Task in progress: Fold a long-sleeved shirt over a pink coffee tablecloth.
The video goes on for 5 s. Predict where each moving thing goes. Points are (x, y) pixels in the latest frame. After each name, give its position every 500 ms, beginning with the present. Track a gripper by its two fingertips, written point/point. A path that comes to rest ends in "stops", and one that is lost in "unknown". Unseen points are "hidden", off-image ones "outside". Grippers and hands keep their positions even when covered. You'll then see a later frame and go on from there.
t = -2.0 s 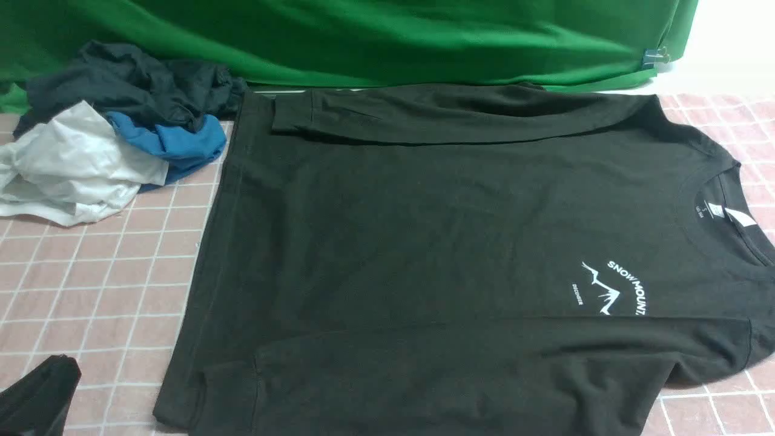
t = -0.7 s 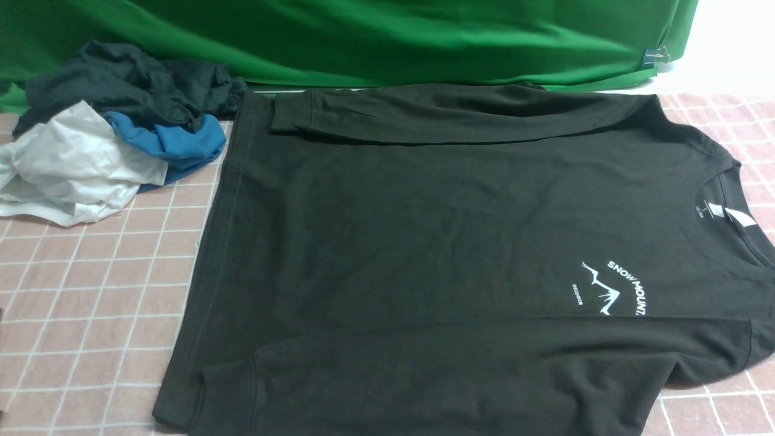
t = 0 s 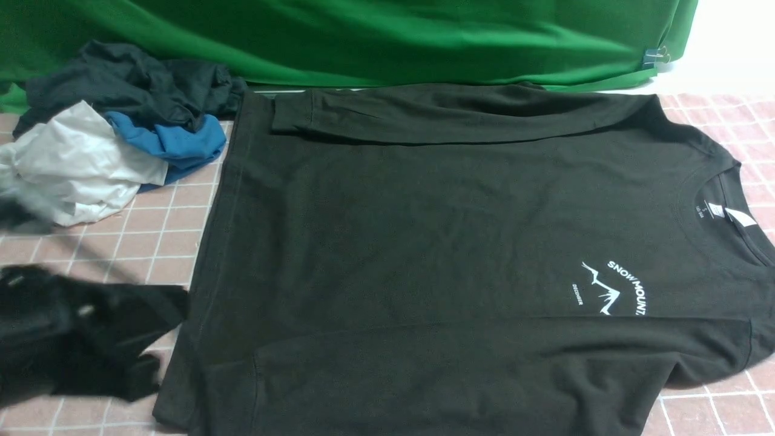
black long-sleeved shirt: (466, 266) (466, 266) (466, 266) (466, 266) (466, 266) (466, 265) (464, 257) (460, 250) stops
robot's left gripper: (173, 304)/(175, 305) (259, 377)/(260, 379) (220, 362)/(228, 365) (206, 351)/(233, 365) (211, 365)/(225, 373) (222, 356)/(224, 357) (211, 256)/(213, 257) (224, 204)/(226, 205) (210, 201)/(234, 213) (253, 100)/(277, 123) (284, 116)/(302, 142)
robot's right gripper: outside outside outside outside outside outside outside outside outside (743, 228)/outside (759, 198)/outside

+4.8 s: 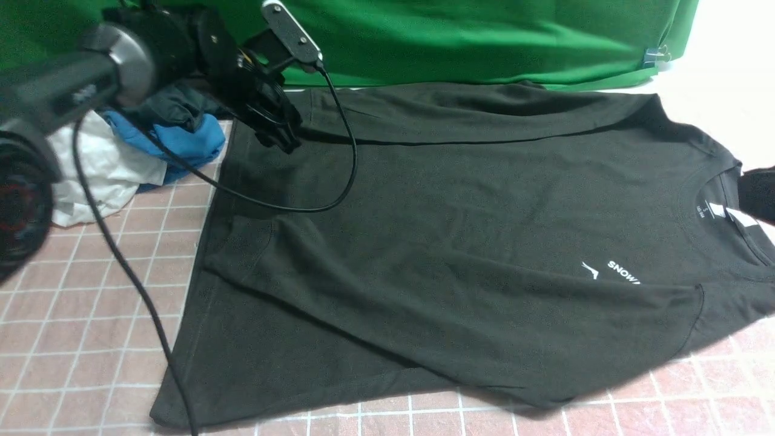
robot's left gripper: (275, 108)/(294, 134) (281, 115)/(297, 141) (287, 113)/(297, 131) (278, 112)/(279, 114) (268, 157)/(269, 160) (233, 238)/(234, 242) (218, 229)/(253, 275) (144, 414)/(180, 425) (155, 407)/(199, 406) (176, 423)/(179, 423) (150, 382)/(152, 383)
robot's right gripper: (756, 189)/outside (761, 203)/outside (762, 208)/outside (768, 209)/outside outside outside outside outside (766, 211)/outside (759, 212)/outside (698, 267)/(726, 254)

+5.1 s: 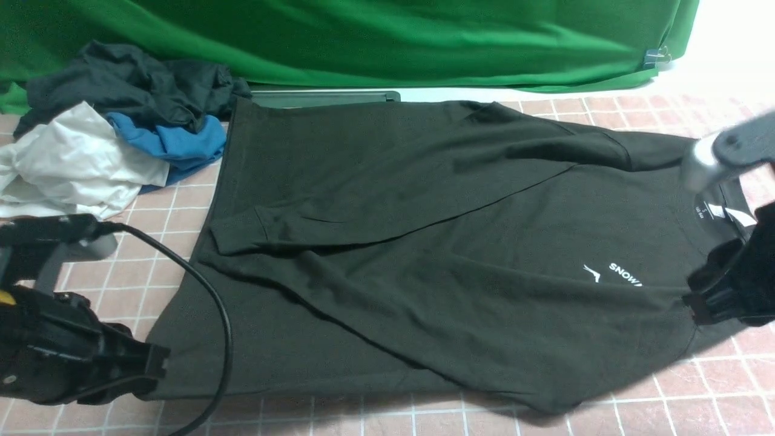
black long-sleeved shirt: (459, 254) (460, 253) (460, 252) (460, 252) (460, 252) (472, 283) (488, 305) (482, 265) (477, 237) (476, 229) (476, 230)
robot's left gripper: (146, 376)/(148, 376) (140, 355)/(143, 355) (140, 353)/(142, 353) (139, 353)/(142, 353) (139, 359)/(142, 359) (139, 380)/(142, 381) (139, 371)/(141, 371) (189, 199)/(191, 199) (223, 137)/(225, 137) (222, 131)/(239, 129) (239, 68)/(244, 68)
robot's right gripper: (701, 281)/(727, 270) (631, 347)/(652, 301) (671, 374)/(667, 317) (669, 352)/(662, 316) (673, 358)/(669, 337) (722, 387)/(723, 383) (753, 388)/(756, 385) (698, 223)/(701, 221) (665, 171)/(668, 169) (627, 164)/(662, 143) (533, 165)/(536, 164)

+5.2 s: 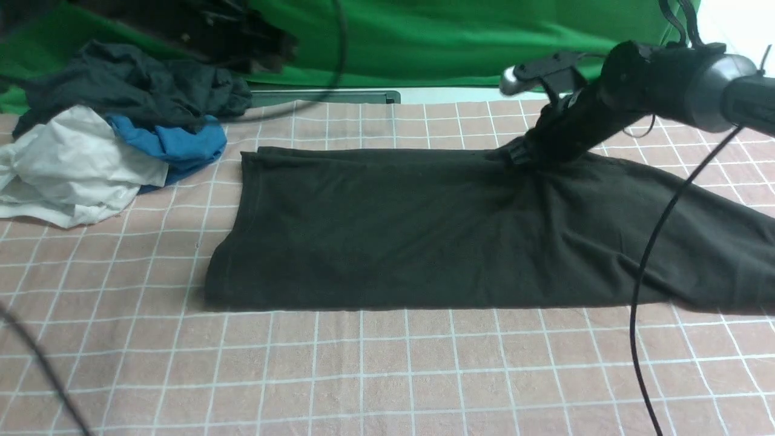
black long-sleeved shirt: (476, 230) (476, 230) (476, 230) (476, 230) (476, 230) (542, 239) (509, 223) (454, 232) (436, 236) stops
robot's left gripper: (284, 68)/(285, 68) (292, 190)/(293, 191) (216, 159)/(218, 160) (220, 172)/(221, 173) (221, 175)/(222, 176) (208, 172)/(210, 173) (203, 172)/(205, 173) (200, 167)/(202, 168) (201, 167)/(203, 168) (224, 165)/(226, 166) (322, 248)/(323, 248)
robot's right gripper: (527, 161)/(529, 160) (641, 104)/(648, 102) (761, 233)/outside (762, 253)/outside outside outside (622, 51)/(627, 51) (380, 111)/(385, 111) (307, 153)/(325, 152) (425, 116)/(439, 111) (507, 282)/(510, 281)

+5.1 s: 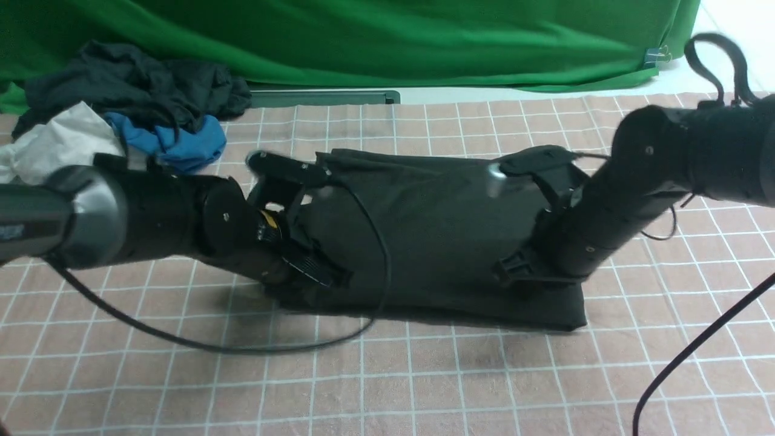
robot's left gripper: (313, 275)/(315, 275) (280, 190)/(282, 191) (153, 126)/(155, 127) (110, 252)/(113, 253) (77, 288)/(80, 290) (80, 302)/(83, 303) stops
robot's right gripper: (522, 292)/(524, 291) (546, 198)/(571, 196) (534, 180)/(558, 181) (536, 143)/(561, 142) (629, 98)/(646, 97) outside outside outside outside outside outside

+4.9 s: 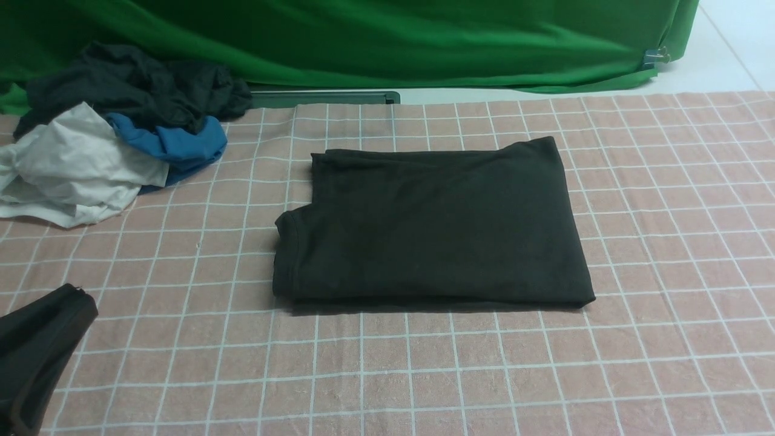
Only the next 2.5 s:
robot's left gripper: (77, 302)/(80, 304) (34, 331)/(37, 332) (71, 375)/(73, 375) stops

